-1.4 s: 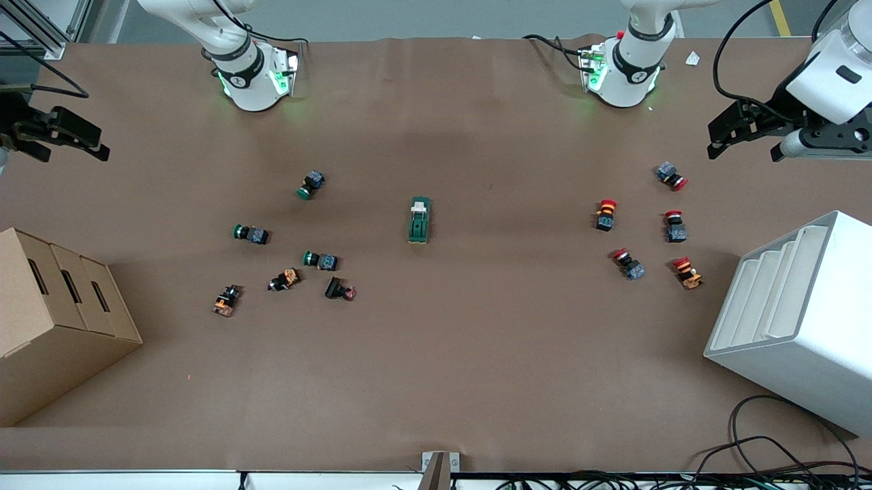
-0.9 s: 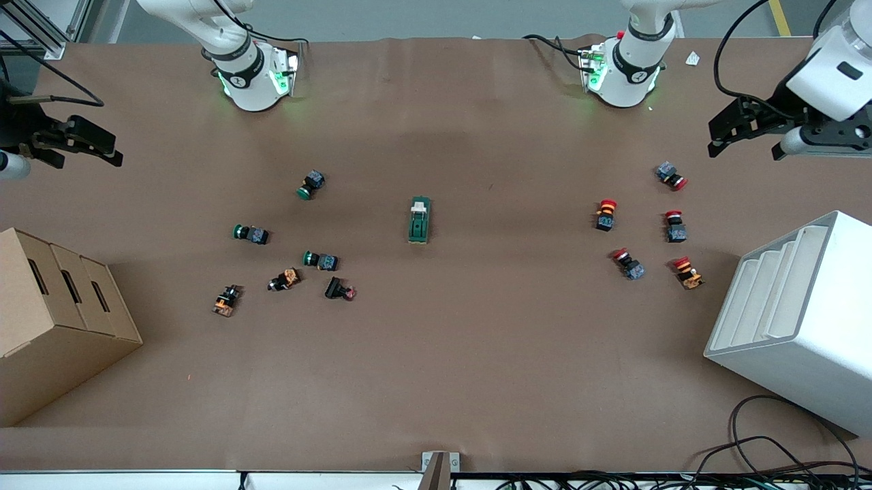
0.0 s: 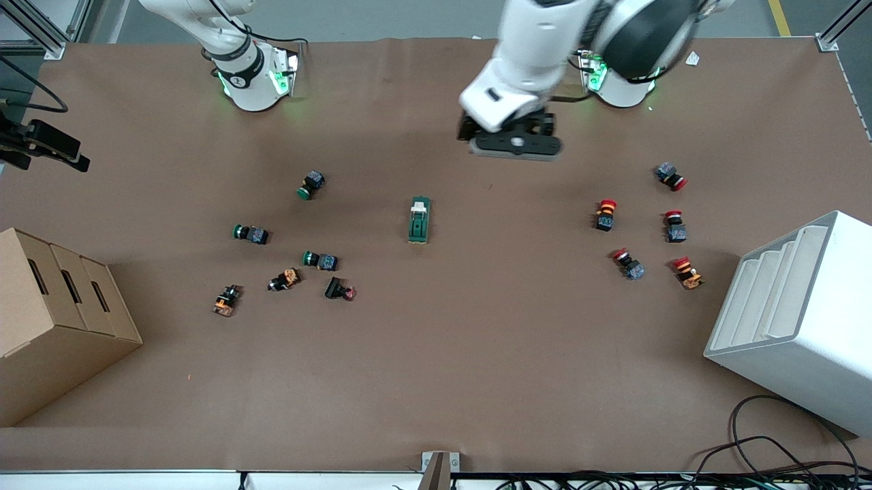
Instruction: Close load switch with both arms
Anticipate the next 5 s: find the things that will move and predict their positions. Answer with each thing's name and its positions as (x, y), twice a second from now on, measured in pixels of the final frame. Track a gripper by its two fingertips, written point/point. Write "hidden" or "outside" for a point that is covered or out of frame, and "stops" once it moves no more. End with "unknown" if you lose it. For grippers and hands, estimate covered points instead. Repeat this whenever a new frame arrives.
robot's left gripper: (474, 150)/(522, 154) (415, 155)/(456, 148) (396, 170)/(430, 159) (400, 177)/(433, 172) (406, 194)/(438, 193) (410, 205)/(442, 206) stops
robot's right gripper: (31, 164)/(86, 166) (71, 160)/(116, 176) (169, 181)/(199, 210) (274, 212)/(298, 243) (353, 222)/(373, 253) (396, 201)/(416, 229) (410, 190)/(428, 216) (415, 200)/(431, 226) (417, 204)/(432, 232) (410, 229)/(423, 258) (411, 235)/(424, 265)

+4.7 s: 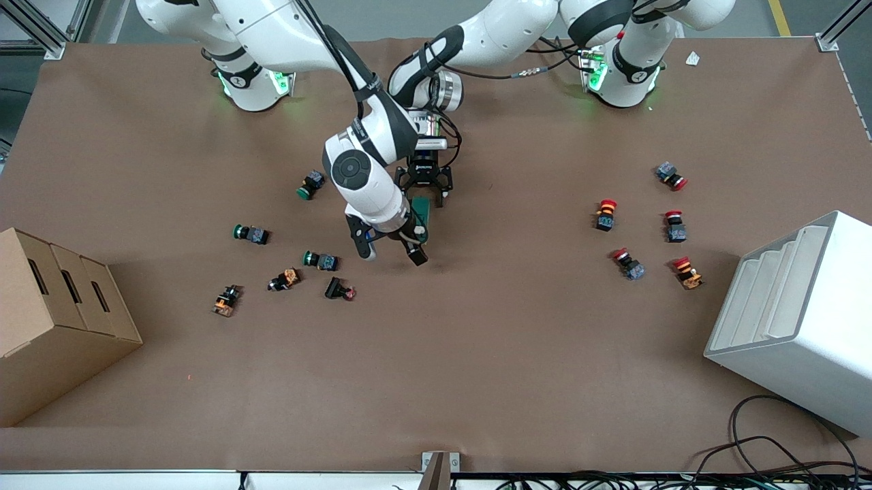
robot's left gripper: (407, 208)/(440, 208) (407, 208)/(440, 208) (407, 208)/(440, 208) (405, 209)/(438, 209) (396, 226)/(431, 220) (402, 234)/(440, 224) (451, 272)/(497, 261) (571, 271)/(625, 262) (648, 258)/(701, 249) (679, 201)/(739, 197) (712, 162)/(772, 165)
robot's right gripper: (410, 230)/(423, 259) (413, 238)/(426, 267) (414, 247)/(427, 276) (342, 278)/(361, 308) (221, 281)/(255, 299) (72, 225)/(121, 229) outside/(36, 191) outside/(44, 188) (11, 174)/(66, 176) (9, 156)/(66, 157) (27, 139)/(85, 141)

